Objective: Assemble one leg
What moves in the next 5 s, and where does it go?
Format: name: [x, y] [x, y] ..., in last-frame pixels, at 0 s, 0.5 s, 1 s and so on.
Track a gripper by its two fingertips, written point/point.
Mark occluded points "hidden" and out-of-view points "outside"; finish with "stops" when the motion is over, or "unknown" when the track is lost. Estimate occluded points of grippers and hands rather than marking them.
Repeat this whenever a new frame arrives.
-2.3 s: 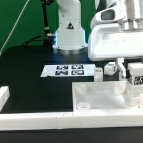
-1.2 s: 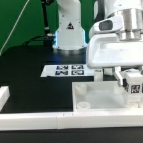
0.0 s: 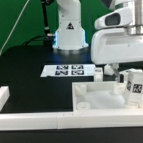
gripper: [124, 82]/outside [120, 84]/outside [127, 83]/[140, 83] [127, 84]/[138, 87] [128, 84]/[135, 88] [126, 82]/outside [124, 81]/outside [121, 84]/outside [127, 84]/[140, 84] [127, 83]/[136, 87] [126, 83]/[132, 87]

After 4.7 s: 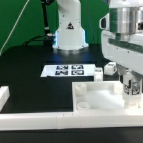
gripper: [126, 83]/[133, 87] [124, 82]/[135, 88] [119, 81]/outside [113, 82]/outside [121, 84]/outside [128, 84]/[141, 84] [128, 83]/[139, 86] [132, 83]/[137, 88] [124, 81]/outside [121, 83]/outside [119, 86]/[141, 86]

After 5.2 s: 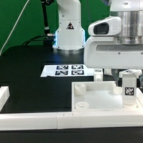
white table leg with marker tags: [130, 91] [130, 91] [133, 92] [133, 92] stops
gripper: [121, 86]/[138, 86] [126, 86]/[138, 88] [133, 86]/[138, 90] [132, 85]/[139, 93] [123, 86]/outside [119, 87]/outside [127, 88]/[139, 90] [129, 87]/[135, 91] [133, 87]/[134, 91] [123, 84]/outside [119, 87]/outside

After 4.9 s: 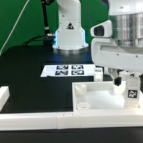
gripper: [120, 86]/outside [125, 88]/[142, 90] [127, 87]/[135, 91] [130, 86]/[130, 91] [126, 84]/outside [122, 85]/outside [123, 89]/outside [127, 89]/[139, 91] [128, 88]/[135, 92] [132, 87]/[132, 92] [133, 86]/[131, 94]

